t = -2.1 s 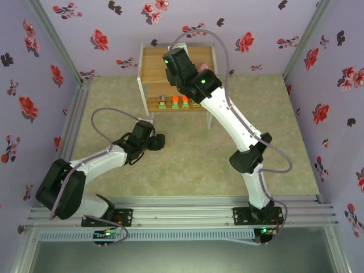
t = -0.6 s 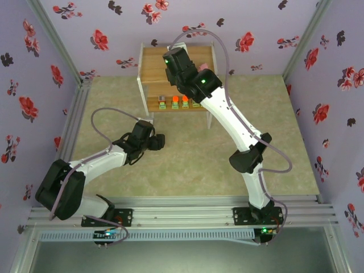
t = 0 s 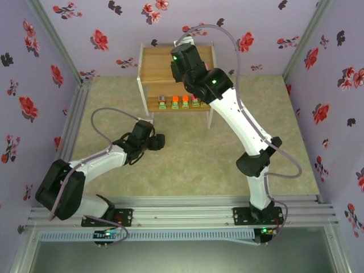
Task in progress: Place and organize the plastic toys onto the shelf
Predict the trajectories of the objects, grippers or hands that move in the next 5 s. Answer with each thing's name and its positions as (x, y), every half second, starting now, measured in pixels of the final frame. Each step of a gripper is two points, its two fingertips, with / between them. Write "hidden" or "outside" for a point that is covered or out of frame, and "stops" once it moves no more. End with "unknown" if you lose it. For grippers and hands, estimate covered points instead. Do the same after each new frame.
robot's left gripper: (147, 137)/(161, 138) (146, 136)/(161, 137) (145, 137)/(160, 137) (139, 142)/(154, 141) (139, 144)/(153, 143) (141, 144)/(154, 143) (144, 143)/(154, 142) (144, 145)/(153, 145) (144, 144)/(153, 144) (145, 143)/(151, 143) (141, 136)/(147, 136)
robot's right gripper: (182, 64)/(188, 62) (202, 75)/(214, 73) (214, 119)/(227, 116) (204, 136)/(215, 134) (200, 140)/(211, 138) (199, 143)/(210, 141) stops

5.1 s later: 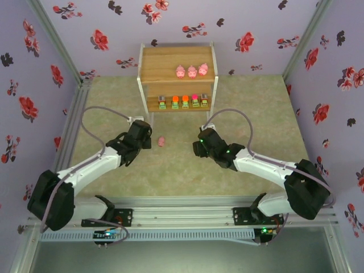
robot's left gripper: (140, 135)/(146, 135) (140, 122)/(146, 122) (152, 103)/(159, 104) (161, 82)/(169, 83) (163, 73)/(171, 73) (161, 70)/(169, 71) (162, 70)/(170, 70) (162, 70)/(172, 71) (161, 70)/(172, 70) (158, 75)/(170, 75) (155, 103)/(167, 104)
robot's right gripper: (199, 144)/(207, 143) (195, 147)/(203, 145) (195, 148)/(203, 146) (195, 148)/(203, 146) (195, 148)/(203, 146) (195, 148)/(203, 146) (194, 148)/(202, 146) (194, 148)/(202, 146) (194, 148)/(202, 146) (194, 148)/(202, 145) (190, 146)/(201, 143)

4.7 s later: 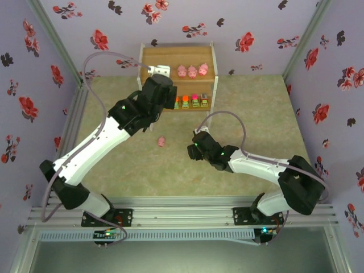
robot's left gripper: (159, 86)/(171, 87) (154, 114)/(165, 115) (151, 129)/(166, 130) (154, 135)/(168, 136) (152, 140)/(167, 140) (152, 143)/(167, 143) (154, 140)/(166, 139) (156, 138)/(166, 138) (157, 140)/(166, 140) stops
robot's right gripper: (193, 147)/(202, 145) (189, 147)/(202, 143) stops

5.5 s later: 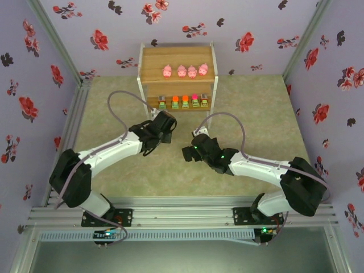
robot's left gripper: (159, 131)/(165, 131) (160, 121)/(167, 122) (158, 108)/(165, 109) (155, 86)/(163, 87) (149, 69)/(158, 70) (148, 64)/(156, 64) (148, 67)/(156, 67) stops

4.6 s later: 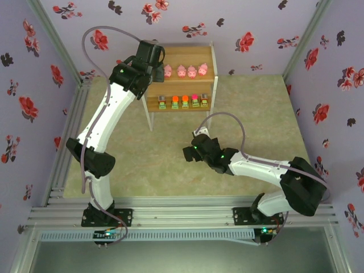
robot's left gripper: (148, 68)/(157, 69) (148, 68)/(157, 68) (148, 68)/(157, 68) (148, 68)/(156, 68) (149, 66)/(157, 66) (148, 66)/(158, 67) (148, 66)/(159, 67) (146, 64)/(158, 64) (147, 62)/(160, 62) (148, 68)/(163, 69) (137, 76)/(158, 79)

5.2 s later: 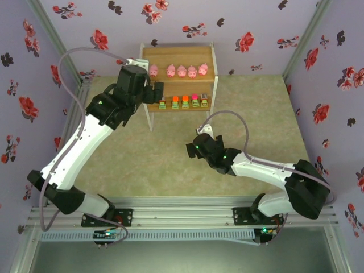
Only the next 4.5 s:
robot's left gripper: (133, 81)/(157, 84) (124, 92)/(150, 95) (115, 109)/(139, 110) (108, 115)/(132, 114) (94, 121)/(115, 117) (93, 125)/(114, 121) (93, 124)/(113, 121) (101, 131)/(120, 128) (104, 127)/(123, 127) (105, 126)/(124, 127)
robot's right gripper: (192, 144)/(212, 139) (198, 142)/(218, 138) (207, 138)/(228, 136) (214, 137)/(235, 137) (218, 139)/(240, 139) (229, 132)/(251, 134) (244, 127)/(265, 131) (250, 123)/(270, 128) (246, 124)/(265, 128) (245, 124)/(265, 127)

